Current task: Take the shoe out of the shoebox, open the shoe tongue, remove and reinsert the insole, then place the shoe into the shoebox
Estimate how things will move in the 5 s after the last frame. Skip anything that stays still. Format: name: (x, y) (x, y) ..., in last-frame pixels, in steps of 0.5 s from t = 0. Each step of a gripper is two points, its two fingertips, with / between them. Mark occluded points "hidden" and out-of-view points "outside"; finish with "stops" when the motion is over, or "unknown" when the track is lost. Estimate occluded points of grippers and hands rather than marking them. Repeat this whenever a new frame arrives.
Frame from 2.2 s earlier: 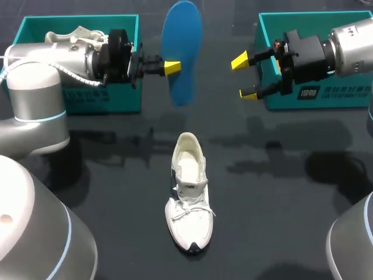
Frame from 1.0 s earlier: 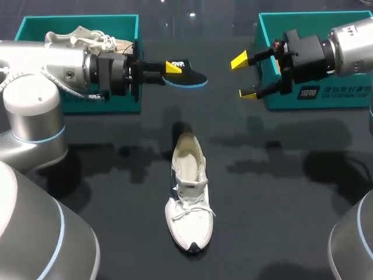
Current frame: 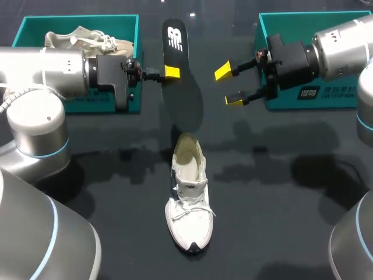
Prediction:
black and blue insole: (181, 79) (183, 79) (181, 77) (184, 78) (185, 80) (186, 79) (189, 80) (191, 81) (191, 81) (197, 79) (204, 76)
robot's left gripper: (179, 74)/(179, 75) (180, 74)/(180, 74) (178, 70)/(178, 71) (180, 70)/(180, 71) (182, 74)/(181, 75) (183, 73)/(183, 74) (187, 74)/(187, 75) (187, 74)/(187, 75) (187, 74)/(187, 75) (176, 75)/(172, 86) (169, 73)/(159, 93)
robot's right gripper: (215, 79)/(224, 100) (205, 84)/(214, 99) (202, 82)/(211, 96) (200, 84)/(203, 95) (189, 82)/(193, 91) (186, 89)/(188, 93) (185, 91)/(186, 93) (185, 90)/(187, 92) (187, 90)/(187, 91) (195, 91)/(195, 92) (198, 91)/(198, 92)

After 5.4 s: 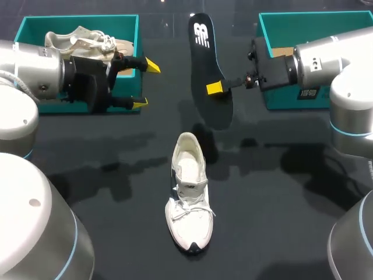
black and blue insole: (209, 74) (210, 75) (221, 79) (214, 87) (207, 93) (201, 97) (196, 99) (191, 101) (185, 106) (187, 108) (187, 110)
robot's left gripper: (158, 72)/(147, 100) (155, 71)/(143, 103) (144, 95)/(136, 129) (150, 110)/(146, 142) (153, 128)/(149, 158) (162, 137)/(154, 165) (161, 143)/(156, 170) (159, 150)/(156, 177) (161, 152)/(159, 179) stops
robot's right gripper: (207, 90)/(207, 90) (208, 91)/(208, 91) (218, 96)/(218, 96) (214, 102)/(214, 102) (203, 111)/(203, 111) (197, 115)/(197, 114) (188, 118)/(187, 117) (186, 120)/(186, 119) (182, 123)/(182, 122) (182, 125)/(182, 124) (183, 127)/(183, 126)

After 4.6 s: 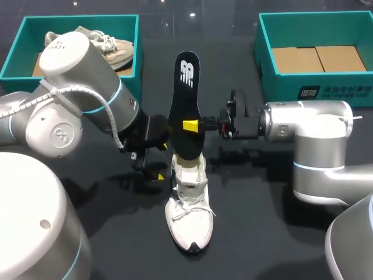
black and blue insole: (187, 108) (187, 110) (186, 116) (185, 121) (186, 122) (185, 118) (186, 125) (186, 138) stops
robot's right gripper: (183, 125)/(183, 124) (183, 127)/(183, 126) (180, 129)/(180, 128) (180, 138)/(181, 137) (182, 140)/(182, 139) (180, 133)/(180, 132) (183, 144)/(183, 143) (183, 157)/(183, 156) (182, 159)/(182, 158) (182, 156)/(182, 151) (181, 147)/(181, 143)

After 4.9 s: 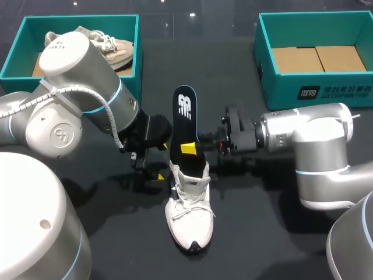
black and blue insole: (187, 139) (188, 142) (190, 155) (187, 156) (187, 157) (189, 168) (187, 173) (188, 173) (189, 180) stops
robot's right gripper: (181, 149)/(181, 144) (181, 147)/(181, 146) (184, 161)/(184, 161) (180, 161)/(181, 158) (179, 148)/(180, 146) (182, 159)/(182, 159) (179, 165)/(180, 163) (180, 149)/(181, 148) (183, 159)/(183, 159) (181, 160)/(182, 159) (185, 149)/(185, 148)

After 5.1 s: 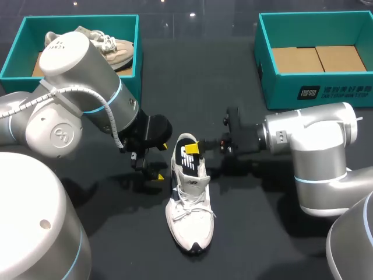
black and blue insole: (189, 183) (190, 189) stops
robot's left gripper: (163, 152)/(161, 179) (163, 152)/(161, 179) (163, 152)/(161, 179) (163, 152)/(161, 179) (163, 148)/(160, 175) (151, 147)/(148, 176) (133, 134)/(127, 162) (107, 122)/(94, 150) (65, 108)/(49, 136) stops
robot's right gripper: (185, 150)/(186, 150) (186, 160)/(187, 159) (184, 150)/(186, 147) (183, 157)/(183, 157) (182, 158)/(187, 152) (185, 151)/(193, 143) (201, 140)/(209, 134) (207, 123)/(216, 118) (206, 119)/(207, 119) (200, 121)/(200, 121) (187, 142)/(187, 142)

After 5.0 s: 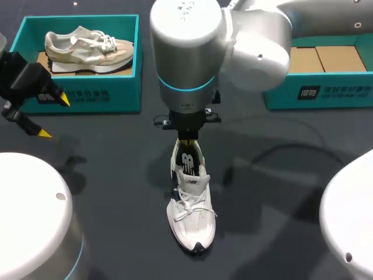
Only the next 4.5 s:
robot's right gripper: (187, 142)/(187, 142) (190, 149)/(190, 149) (190, 155)/(190, 155) (196, 164)/(196, 164) (191, 173)/(191, 173) (195, 163)/(196, 163) (191, 171)/(191, 171) (188, 162)/(188, 162) (189, 175)/(189, 175) (189, 171)/(189, 171)

